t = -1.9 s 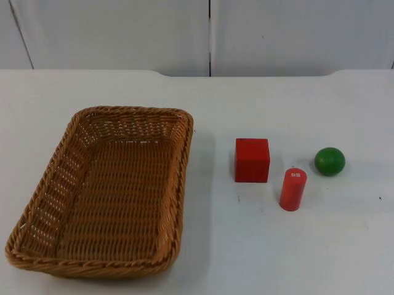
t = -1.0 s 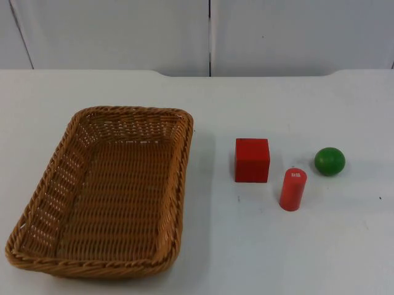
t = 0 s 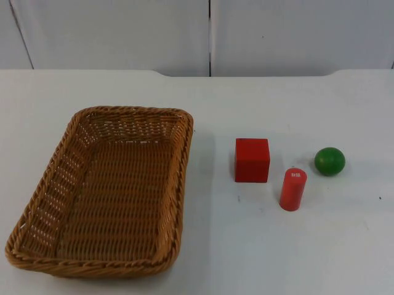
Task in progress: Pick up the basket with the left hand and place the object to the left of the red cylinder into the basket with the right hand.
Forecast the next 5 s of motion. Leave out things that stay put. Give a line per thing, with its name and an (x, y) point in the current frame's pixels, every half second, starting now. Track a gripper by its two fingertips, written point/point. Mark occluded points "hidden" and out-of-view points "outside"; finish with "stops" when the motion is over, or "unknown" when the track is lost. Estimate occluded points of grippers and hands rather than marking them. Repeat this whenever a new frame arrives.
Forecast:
robot's left gripper: outside outside outside outside outside outside outside outside/(26, 138) outside/(47, 158) (16, 157)/(66, 152) (32, 175)/(80, 172)

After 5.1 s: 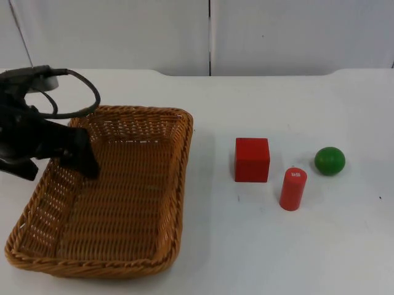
brown wicker basket: (107, 192) (107, 192) (107, 192) (107, 195) (108, 180) (98, 153) (89, 150) (91, 154) (92, 152) (92, 151) (93, 148)
robot's left gripper: (38, 175)/(85, 173) (41, 189)/(89, 186) (47, 190)/(83, 187) (63, 191)/(70, 190) (63, 180)/(70, 178) (49, 143)/(56, 141) (40, 147)/(47, 144) (40, 151)/(46, 148) (43, 147)/(50, 145) stops
robot's right gripper: outside outside outside outside outside outside outside outside outside outside (325, 43)/(362, 13)

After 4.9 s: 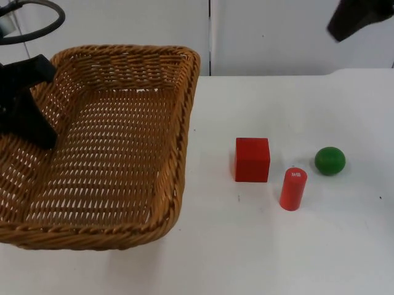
red cube: (252, 160) (252, 160) (252, 160) (252, 160) (252, 160) (252, 161) (253, 145) (263, 108) (283, 72) (302, 37) (266, 18)
robot's right gripper: (344, 29)/(386, 1) (291, 108)/(310, 74) (274, 148)/(284, 112) (261, 170)/(268, 134) (246, 182)/(252, 145) (250, 183)/(253, 152) (250, 169)/(252, 148) (269, 117)/(270, 95) (296, 73)/(297, 49) (309, 34)/(312, 9) (273, 31)/(278, 4)

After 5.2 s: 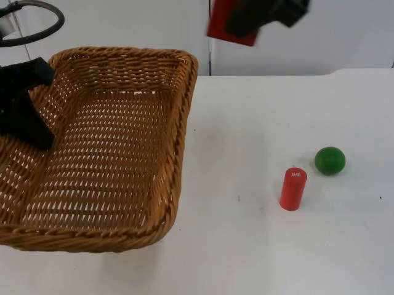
brown wicker basket: (90, 151) (89, 151) (89, 151) (89, 152) (89, 155) (89, 159) (89, 162) (88, 161) (88, 161) (88, 160) (88, 175)
red cube: (238, 14) (160, 26) (143, 58) (139, 83) (139, 98) (139, 109) (140, 111) (139, 111) (139, 111) (138, 110) (138, 128)
robot's left gripper: (41, 146)/(48, 144) (41, 146)/(47, 144) (40, 146)/(47, 144) (40, 147)/(47, 144) (40, 147)/(46, 145) (39, 148)/(45, 146) (38, 152)/(44, 149) (37, 150)/(44, 148) (37, 150)/(44, 148) (37, 150)/(44, 147) (41, 163)/(47, 161)
robot's right gripper: (233, 24)/outside (150, 35)/(166, 14) (133, 65)/(152, 48) (128, 94)/(146, 76) (124, 108)/(149, 85) (120, 56)/(154, 26) outside (229, 7)/outside (291, 18)/outside (338, 29)/outside (338, 24)/outside

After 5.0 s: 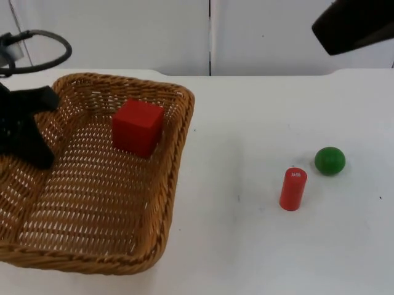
brown wicker basket: (88, 175) (90, 191) (98, 199) stops
red cube: (138, 128) (134, 149) (139, 155) stops
robot's left gripper: (41, 163)/(47, 161) (46, 183)/(52, 181) (55, 194)/(62, 192) (55, 194)/(61, 192) (44, 198)/(74, 187) (7, 162)/(55, 155) outside/(21, 70) outside outside outside outside
robot's right gripper: (338, 24)/outside (335, 13)/outside (334, 6)/outside (334, 3)/outside (334, 3)/outside (334, 3)/outside (334, 2)/outside (332, 20)/outside (332, 127)/(373, 89) outside outside

